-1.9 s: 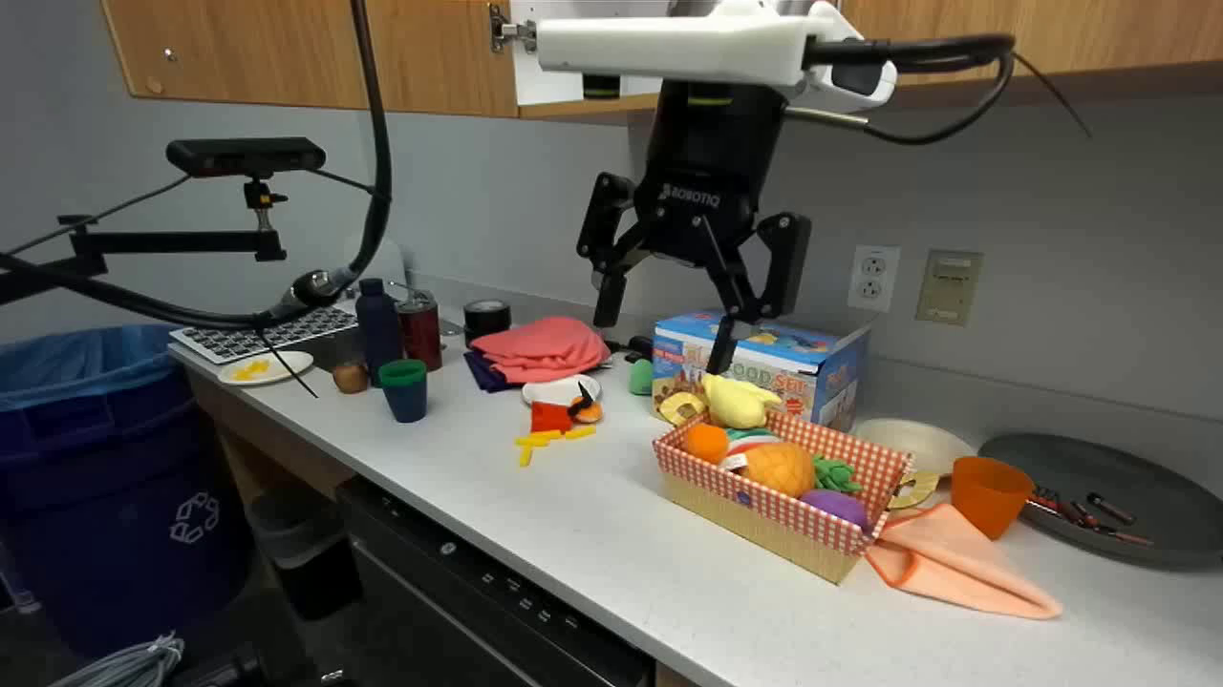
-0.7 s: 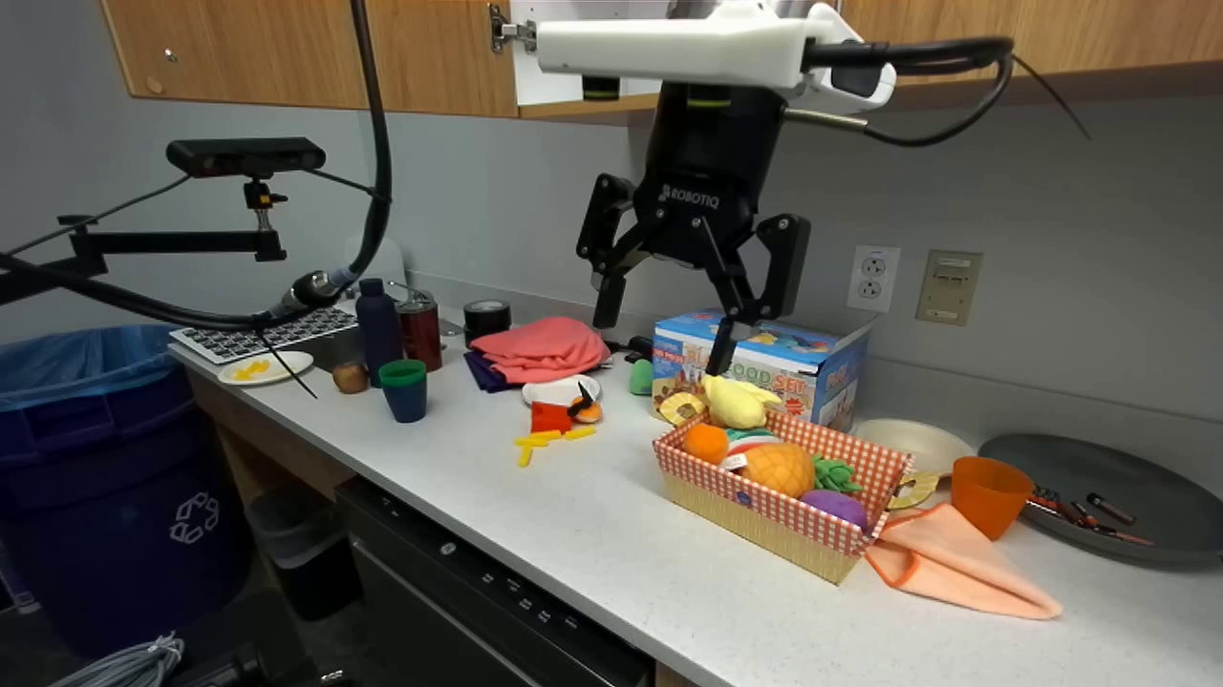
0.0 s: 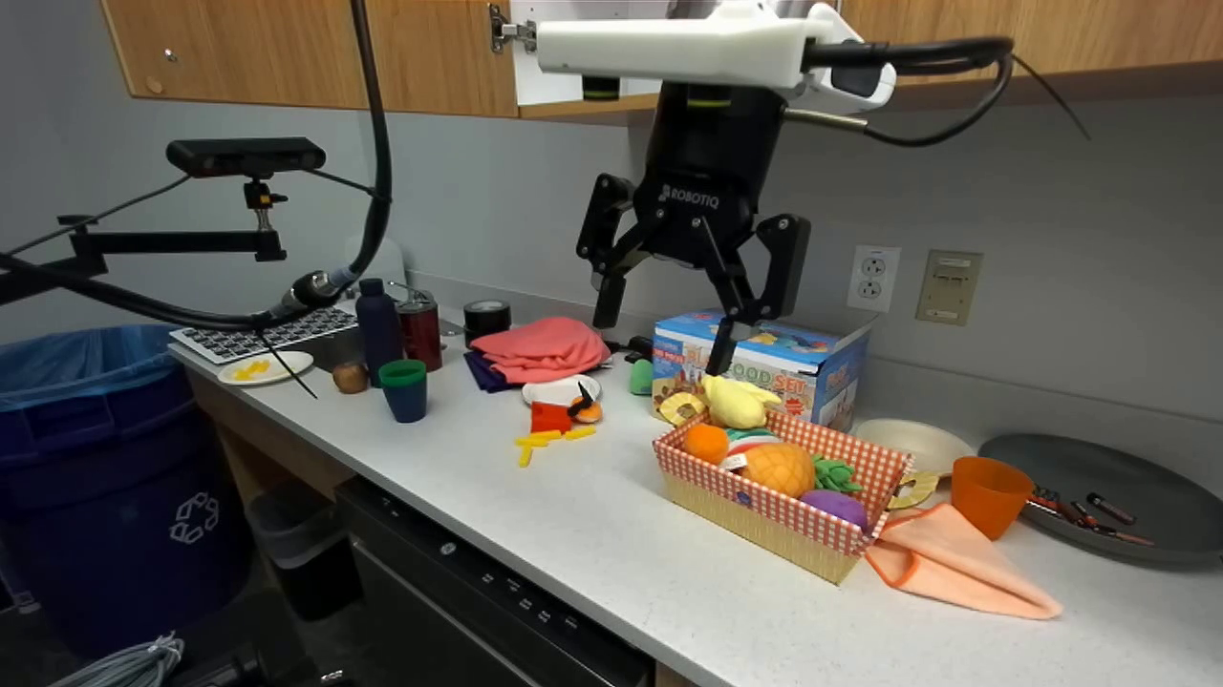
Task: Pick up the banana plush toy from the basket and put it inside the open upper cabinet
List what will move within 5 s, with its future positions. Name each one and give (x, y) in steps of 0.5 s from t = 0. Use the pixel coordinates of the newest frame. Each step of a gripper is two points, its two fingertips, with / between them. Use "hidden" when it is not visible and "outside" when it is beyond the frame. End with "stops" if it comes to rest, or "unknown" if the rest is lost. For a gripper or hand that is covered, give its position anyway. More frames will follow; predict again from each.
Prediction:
gripper: (713, 374)/(609, 333) (713, 374)/(609, 333) (713, 374)/(609, 333) (713, 374)/(609, 333) (712, 374)/(608, 333) (701, 359)/(598, 322) (657, 187)/(546, 175) (619, 26)/(504, 39) outside outside outside

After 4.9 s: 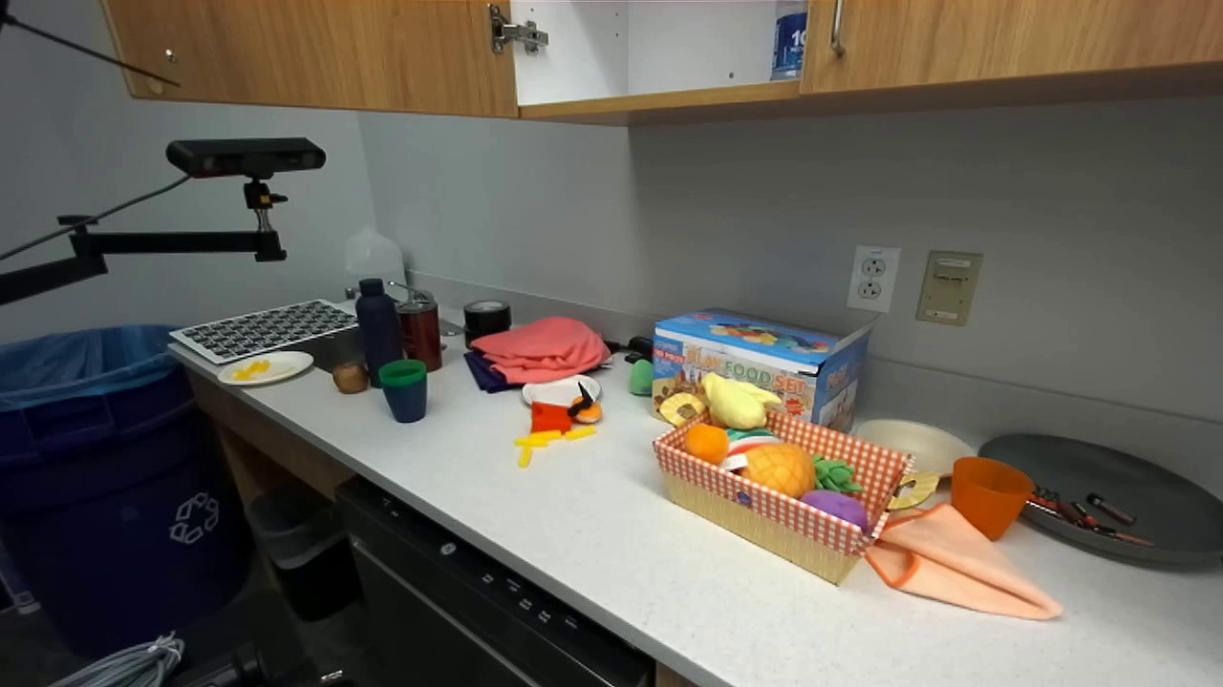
gripper: outside outside outside outside outside outside (390, 21)/(266, 22) (376, 106)/(254, 97) (376, 106)/(254, 98) (423, 165)/(308, 152) (491, 292)/(389, 260)

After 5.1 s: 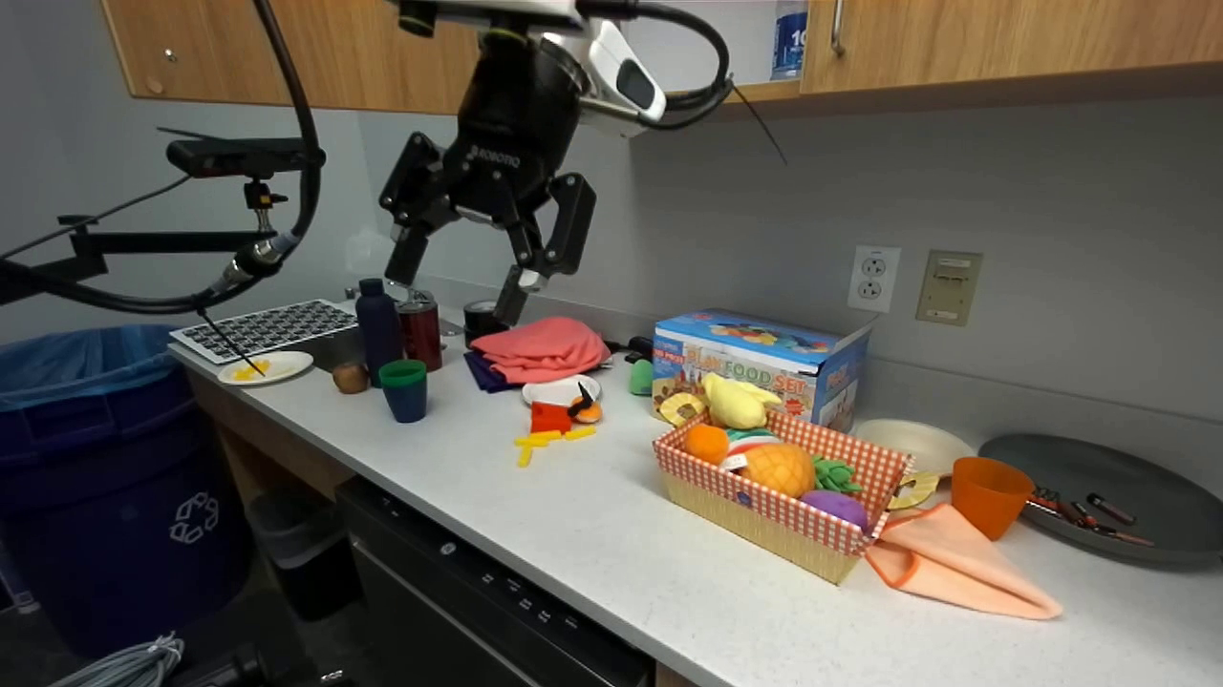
gripper: (501, 321)/(402, 285) (532, 358)/(437, 319) (636, 345)/(546, 321) (684, 344)/(599, 326) (698, 345)/(617, 329) (700, 343)/(619, 328) (689, 373)/(607, 353) (722, 345)/(646, 337) (738, 336)/(664, 333) (738, 336)/(665, 334) (729, 342)/(657, 337)

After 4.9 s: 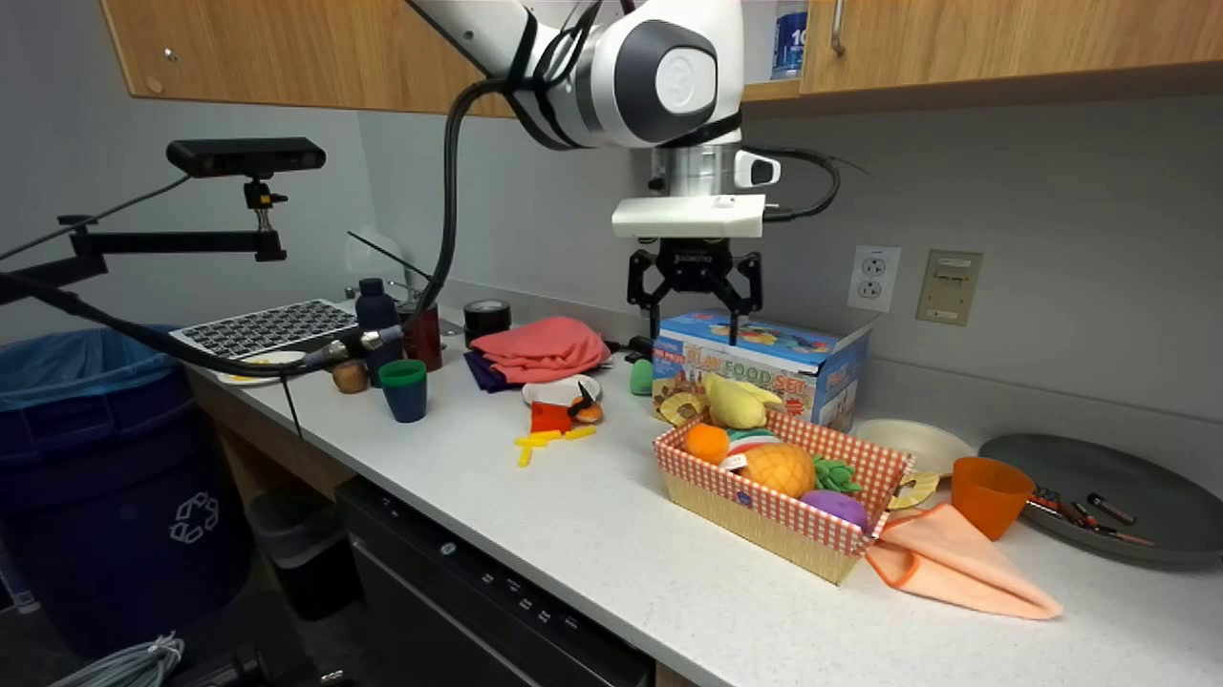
gripper: (731, 342)/(659, 338) (730, 344)/(662, 339) (730, 344)/(661, 339) (729, 345)/(660, 340) (729, 355)/(661, 349) (737, 381)/(669, 372) (737, 383)/(669, 374) (739, 358)/(675, 353) (741, 360)/(678, 356) (743, 365)/(679, 358) (758, 392)/(693, 382)

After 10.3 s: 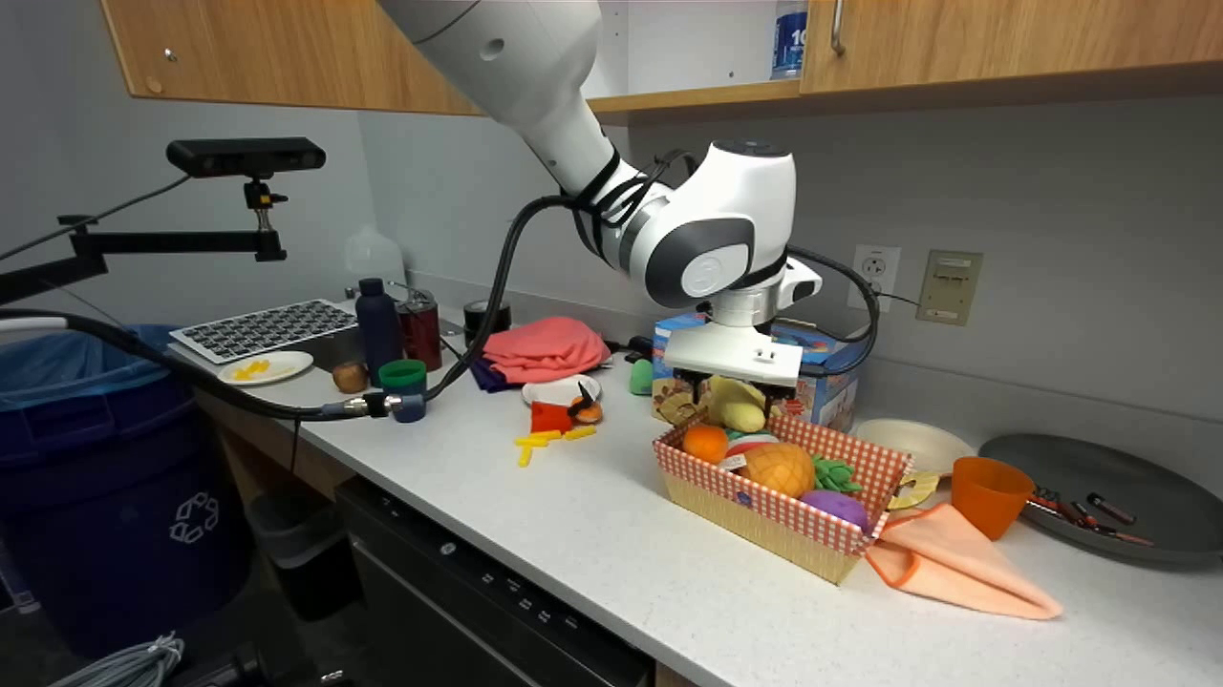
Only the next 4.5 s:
yellow banana plush toy: (738, 405) (738, 405) (738, 405) (736, 404) (727, 402) (720, 400) (720, 399) (720, 399) (718, 394) (712, 383)
small round orange plush toy: (705, 445) (705, 445) (705, 445) (707, 447) (715, 457) stops
gripper: (762, 413)/(698, 401) (762, 413)/(698, 401) (762, 413)/(698, 401) (762, 413)/(698, 401) (744, 413)/(699, 404) (725, 411)/(710, 409) (742, 411)/(694, 403) (749, 409)/(687, 399) (737, 408)/(688, 400) (720, 405)/(705, 403)

